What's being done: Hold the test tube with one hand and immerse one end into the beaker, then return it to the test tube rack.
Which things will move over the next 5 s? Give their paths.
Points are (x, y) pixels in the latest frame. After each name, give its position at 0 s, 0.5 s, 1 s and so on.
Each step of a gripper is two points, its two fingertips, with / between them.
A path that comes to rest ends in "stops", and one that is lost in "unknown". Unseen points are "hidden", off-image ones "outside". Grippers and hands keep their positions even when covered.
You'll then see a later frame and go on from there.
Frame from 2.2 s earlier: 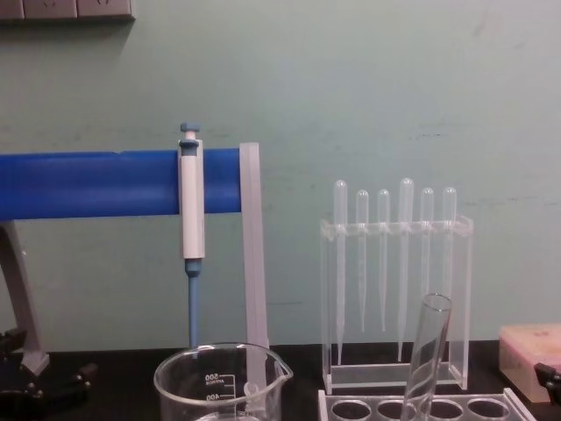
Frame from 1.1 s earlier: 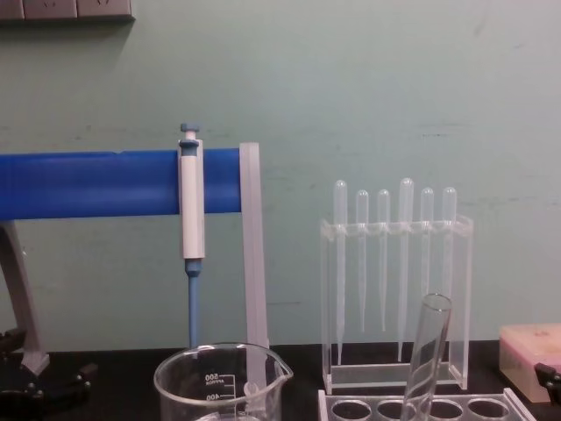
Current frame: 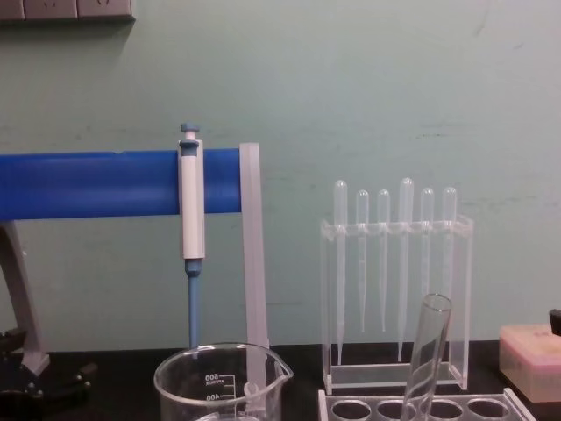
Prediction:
glass test tube: (418, 395) (418, 395) (418, 395) (418, 395) (418, 395) (418, 395) (418, 395) (419, 393) (421, 372) (416, 331) (406, 294)
robot's right gripper: (559, 321)/outside outside (492, 409)/(502, 323) (425, 377)/(441, 306) (402, 368)/(422, 308) (393, 370)/(416, 306) (395, 357)/(411, 314) (405, 342)/(411, 327) (406, 322)/(411, 308) (405, 252)/(410, 242) (395, 215)/(400, 207)

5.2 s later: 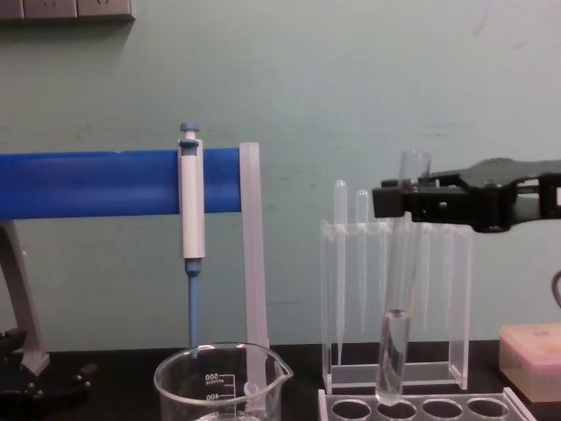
glass test tube: (401, 279) (348, 243) (295, 208) (256, 227) (240, 292) (237, 343) (238, 365) (238, 372) (236, 374) stops
robot's right gripper: (380, 203)/(387, 196) (328, 151)/(335, 145) (271, 130)/(280, 125) (230, 145)/(239, 139) (219, 217)/(228, 210) (214, 277)/(223, 268) (216, 306)/(224, 295) (213, 311)/(222, 300) (207, 313)/(216, 301) stops

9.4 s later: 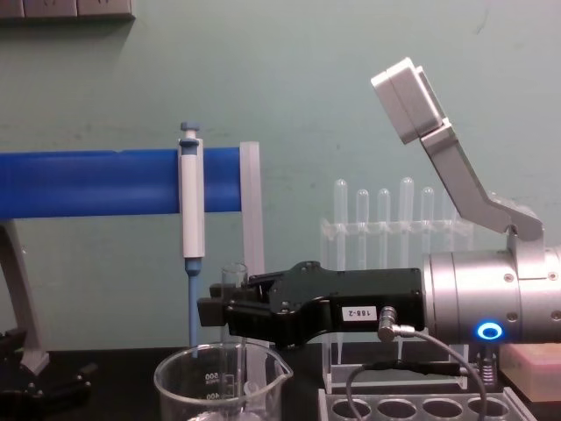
glass test tube: (233, 374) (233, 374) (233, 374) (233, 374) (233, 374) (233, 374) (233, 374) (233, 374) (232, 373) (230, 373) (232, 347)
robot's right gripper: (207, 311)/(216, 300) (207, 311)/(216, 300) (207, 311)/(216, 300) (207, 311)/(216, 300) (207, 311)/(216, 300) (207, 311)/(216, 300) (207, 311)/(216, 300) (207, 311)/(216, 300) (207, 311)/(216, 300) (207, 311)/(216, 300) (200, 291)/(209, 280)

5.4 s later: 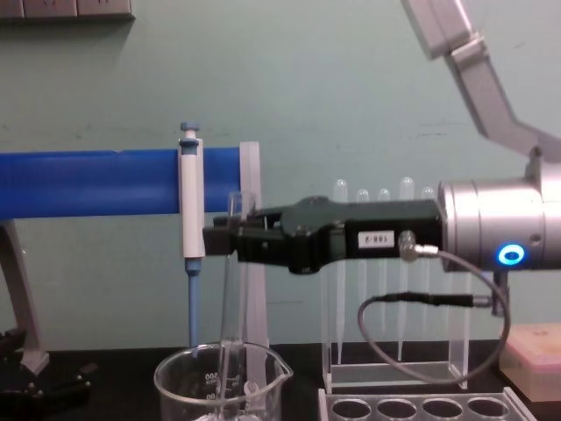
glass test tube: (234, 313) (258, 245) (340, 225) (388, 259) (420, 300) (421, 322) (420, 342) (418, 361) (417, 376) (418, 387) (424, 391)
robot's right gripper: (212, 239)/(220, 230) (236, 172)/(243, 165) (326, 145)/(332, 138) (387, 194)/(391, 185) (402, 229)/(405, 219) (404, 257)/(407, 246) (400, 278)/(404, 266) (399, 301)/(403, 289) (399, 321)/(403, 308) (398, 334)/(403, 321) (398, 335)/(403, 321)

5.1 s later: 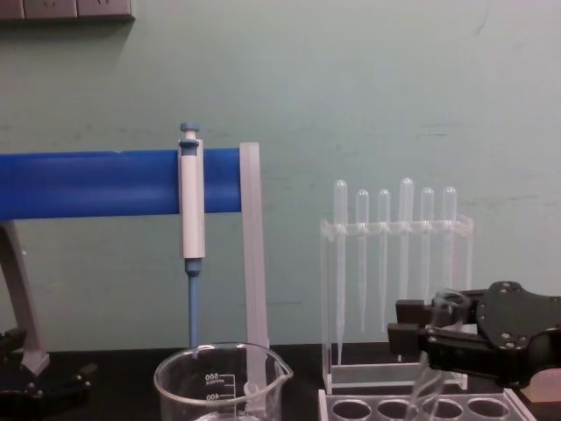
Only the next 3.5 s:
robot's right gripper: (396, 338)/(402, 318) (390, 351)/(405, 306) (397, 320)/(417, 263) (434, 242)/(470, 203) (490, 286)/(555, 264) (485, 325)/(554, 305) stops

